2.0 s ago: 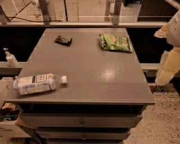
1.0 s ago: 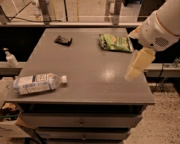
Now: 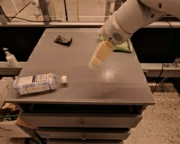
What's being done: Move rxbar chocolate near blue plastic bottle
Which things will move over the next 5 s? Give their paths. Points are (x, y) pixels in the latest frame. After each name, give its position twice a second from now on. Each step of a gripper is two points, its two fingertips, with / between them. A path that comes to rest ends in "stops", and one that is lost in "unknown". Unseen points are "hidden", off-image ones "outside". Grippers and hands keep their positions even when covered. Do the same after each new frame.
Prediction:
robot gripper: (91, 67)/(100, 30) (84, 65)/(94, 32) (74, 56)/(87, 32) (69, 54)/(81, 32) (63, 53)/(74, 32) (59, 52)/(69, 32) (56, 52)/(66, 33) (58, 51)/(67, 34) (61, 49)/(68, 36) (65, 46)/(69, 37) (69, 42)/(70, 39)

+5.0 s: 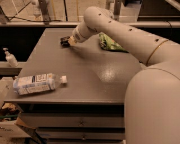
black rxbar chocolate bar: (66, 41) (66, 42) (71, 45) (77, 50) (82, 56) (83, 62) (80, 69) (75, 76) (70, 81) (68, 83) (68, 85)
robot gripper: (69, 42)/(70, 39) (70, 40)/(70, 38) (75, 41)/(75, 39) (81, 44)/(81, 42) (87, 50)/(87, 48) (87, 58)/(88, 55) (84, 67)/(85, 64) (79, 73)/(80, 71) (75, 79)/(76, 76) (73, 81)/(74, 78) (74, 85)/(76, 74)

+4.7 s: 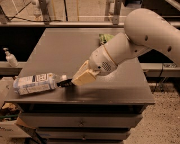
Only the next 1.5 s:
black rxbar chocolate bar: (67, 83) (68, 85) (69, 87) (70, 88)
robot gripper: (72, 82)/(73, 78) (75, 87)/(77, 72) (79, 92)/(82, 65) (81, 96)/(85, 60)

